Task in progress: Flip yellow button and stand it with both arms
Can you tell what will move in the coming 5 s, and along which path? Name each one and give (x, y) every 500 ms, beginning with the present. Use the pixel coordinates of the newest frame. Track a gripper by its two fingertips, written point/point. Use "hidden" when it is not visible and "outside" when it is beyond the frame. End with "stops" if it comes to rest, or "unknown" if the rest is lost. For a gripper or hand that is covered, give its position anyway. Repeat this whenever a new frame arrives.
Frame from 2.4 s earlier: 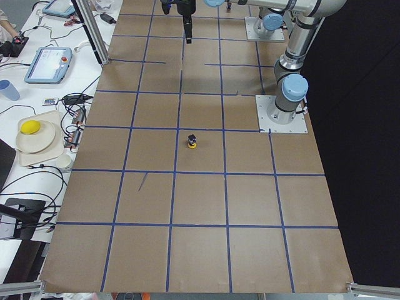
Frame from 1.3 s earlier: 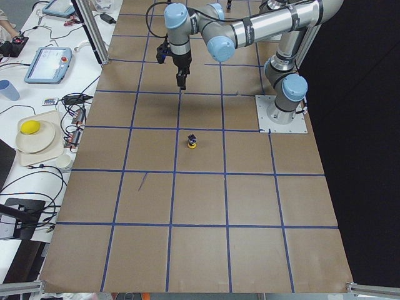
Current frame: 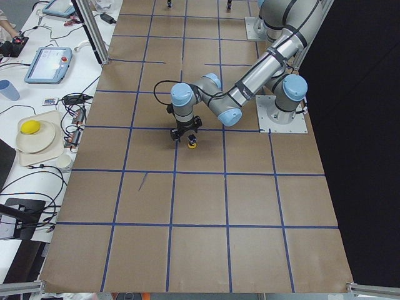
robot's left gripper: (180, 141)/(196, 132) (184, 143)/(199, 135) (188, 143)/(198, 138) (188, 138)/(193, 135) (192, 106)/(196, 102) (194, 51)/(196, 44) (194, 16)/(194, 8) (193, 1)/outside outside stops

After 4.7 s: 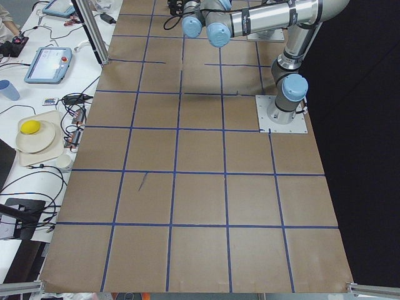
robot's left gripper: outside outside outside outside (192, 4)/outside (197, 22)/(198, 2) (197, 44)/(196, 26) (194, 56)/(193, 40) (193, 54)/(192, 40) (193, 51)/(193, 38) (191, 44)/(190, 32)

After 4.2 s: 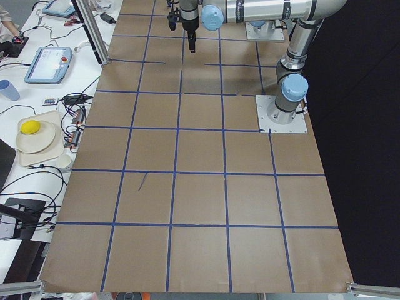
robot's left gripper: (193, 53)/(193, 40) (194, 49)/(193, 36) (190, 44)/(189, 31) (190, 43)/(189, 31) (189, 43)/(189, 31) (188, 42)/(188, 30) (189, 41)/(188, 28) (191, 45)/(191, 33) (193, 48)/(193, 37) (191, 46)/(193, 33) (190, 45)/(192, 32)
robot's right gripper: outside outside outside outside (195, 1)/outside (195, 2)/outside (195, 2)/outside (196, 3)/outside (196, 4)/outside (199, 0)/outside outside

